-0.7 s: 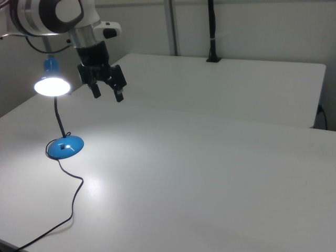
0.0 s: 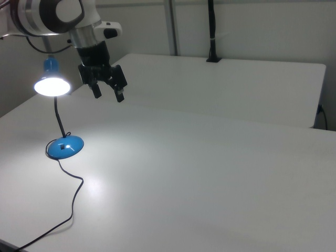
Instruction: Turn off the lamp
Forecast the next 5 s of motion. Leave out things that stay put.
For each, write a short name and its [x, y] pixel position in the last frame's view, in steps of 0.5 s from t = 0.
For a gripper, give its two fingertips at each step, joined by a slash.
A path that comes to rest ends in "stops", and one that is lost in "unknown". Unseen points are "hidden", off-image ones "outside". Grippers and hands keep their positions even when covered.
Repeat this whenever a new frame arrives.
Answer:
gripper: [121, 101]/[100, 97] [118, 103]/[104, 101] [111, 104]/[111, 104] [111, 104]/[111, 104] [105, 112]/[105, 112] [86, 134]/[85, 134] [69, 146]/[69, 146] [67, 150]/[67, 150] [66, 148]/[66, 148] stops

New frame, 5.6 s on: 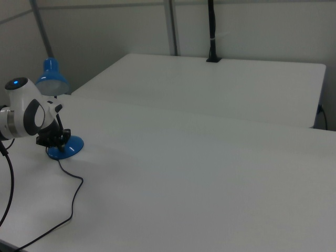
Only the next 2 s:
gripper: [63, 149]/[63, 149] [70, 160]/[69, 160] [90, 148]/[89, 148] [106, 123]/[101, 122] [118, 103]/[98, 100]

